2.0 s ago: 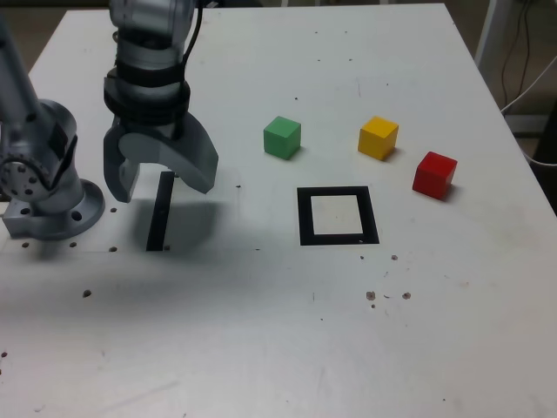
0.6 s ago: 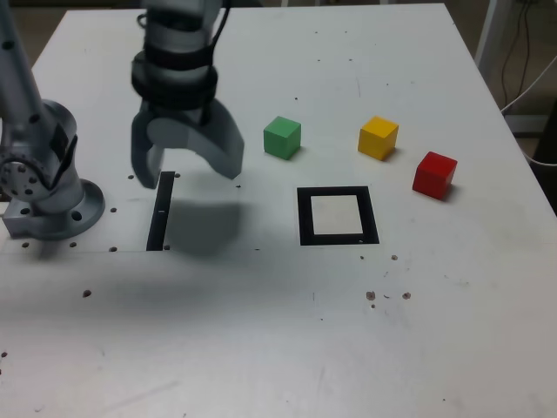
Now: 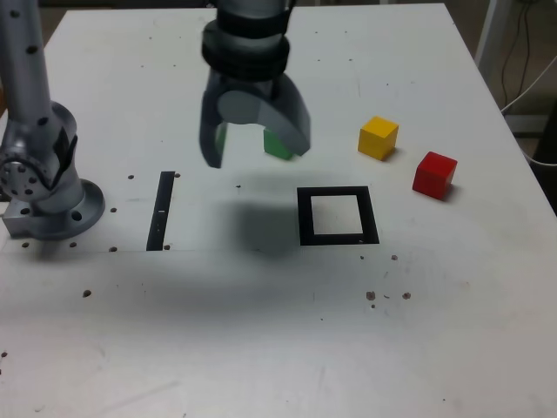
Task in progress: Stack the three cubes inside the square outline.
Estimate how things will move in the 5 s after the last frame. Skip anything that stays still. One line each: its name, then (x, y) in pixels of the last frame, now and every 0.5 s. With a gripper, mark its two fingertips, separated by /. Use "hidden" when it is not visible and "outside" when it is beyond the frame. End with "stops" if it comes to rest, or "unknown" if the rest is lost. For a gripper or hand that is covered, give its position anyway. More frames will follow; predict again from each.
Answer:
gripper: (299, 170)/(222, 155) (367, 164)/(289, 148) (440, 168)/(360, 150) (485, 169)/(404, 153) (483, 167)/(408, 150) (481, 166)/(407, 147) (477, 169)/(405, 142) (467, 174)/(398, 141) (472, 180)/(403, 147) (476, 200)/(409, 166) (457, 202)/(413, 180)

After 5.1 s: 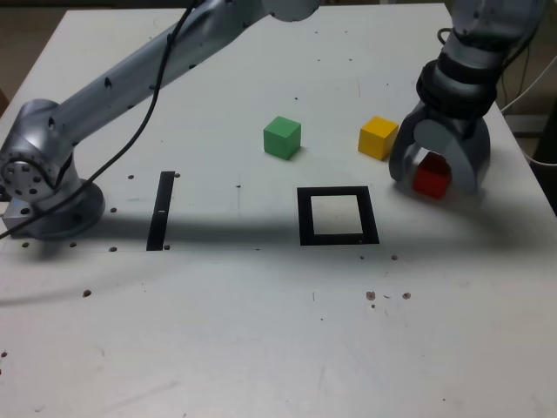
red cube: (434, 175) (431, 175) (424, 173) (403, 158) (382, 142) (350, 145) (329, 172) (332, 189) (336, 205) (338, 208) (339, 209)
gripper: (446, 196)/(413, 179) (440, 191)/(415, 178) (441, 191)/(416, 178) (439, 172)/(411, 161) (397, 158)/(366, 150) (363, 161)/(333, 154) (343, 187)/(314, 180) (349, 205)/(319, 199) (350, 219)/(321, 212) (367, 226)/(319, 215) (380, 230)/(315, 215)

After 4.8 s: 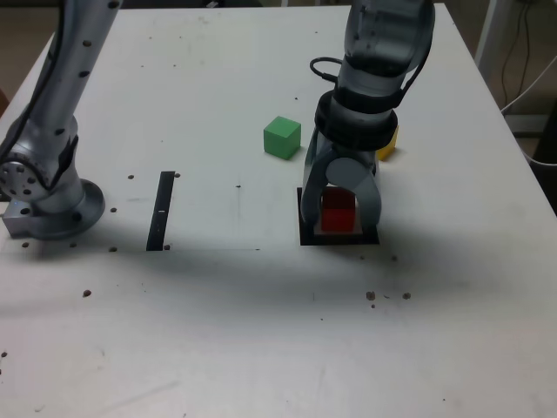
gripper: (383, 229)/(318, 214) (374, 209)/(304, 194) (377, 164)/(307, 151) (409, 148)/(344, 131) (415, 120)/(354, 106) (414, 123)/(354, 107) (420, 139)/(361, 112) (410, 143)/(356, 109) (409, 146)/(356, 112) (397, 160)/(352, 129) (377, 151)/(356, 137)

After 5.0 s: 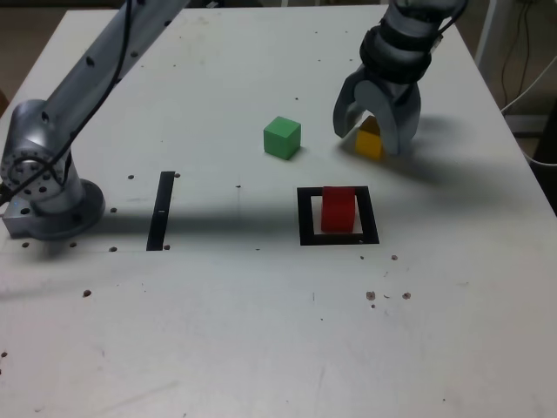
yellow cube: (373, 138) (366, 136) (356, 114) (342, 127) (335, 146) (334, 169) (335, 180) (337, 184) stops
gripper: (377, 151)/(356, 137) (377, 151)/(357, 137) (368, 130)/(346, 117) (354, 138)/(328, 127) (346, 164)/(317, 156) (345, 188)/(317, 179) (346, 199)/(318, 189) (387, 212)/(314, 187) (377, 180)/(301, 157) (333, 135)/(261, 114) (318, 108)/(252, 85)

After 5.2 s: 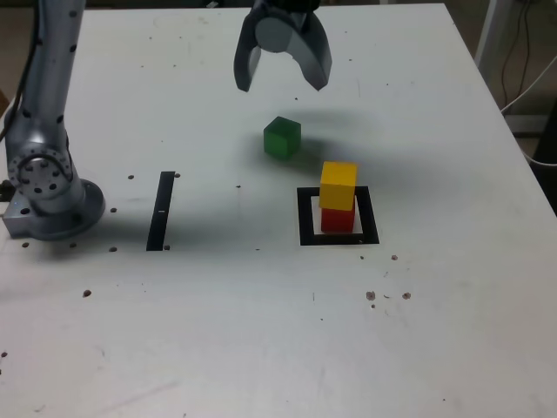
green cube: (282, 138) (282, 138) (282, 138) (282, 138) (282, 138) (281, 137) (277, 137) (279, 119) (293, 105) (311, 121) (327, 147)
gripper: (316, 107)/(252, 82) (325, 118)/(264, 88) (319, 131)/(262, 98) (313, 152)/(259, 118) (303, 159)/(263, 133) (286, 148)/(267, 136) (287, 148)/(268, 136) (293, 127)/(273, 115) (304, 113)/(281, 102) (328, 134)/(301, 126) (342, 158)/(315, 150)

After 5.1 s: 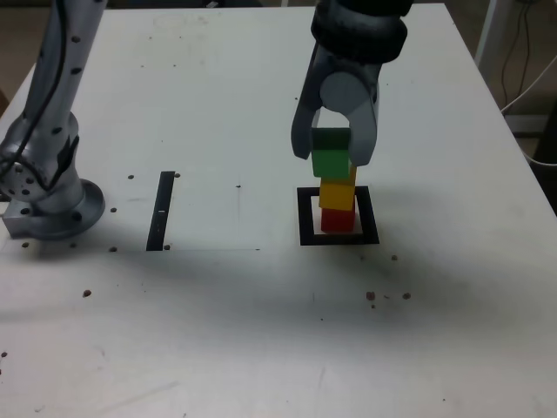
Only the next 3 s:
green cube: (331, 152) (335, 160) stops
gripper: (345, 163)/(317, 154) (390, 179)/(313, 154) (389, 177)/(310, 151) (349, 127)/(266, 106) (259, 126)/(178, 109) (201, 184)/(125, 167) (196, 206)/(120, 190)

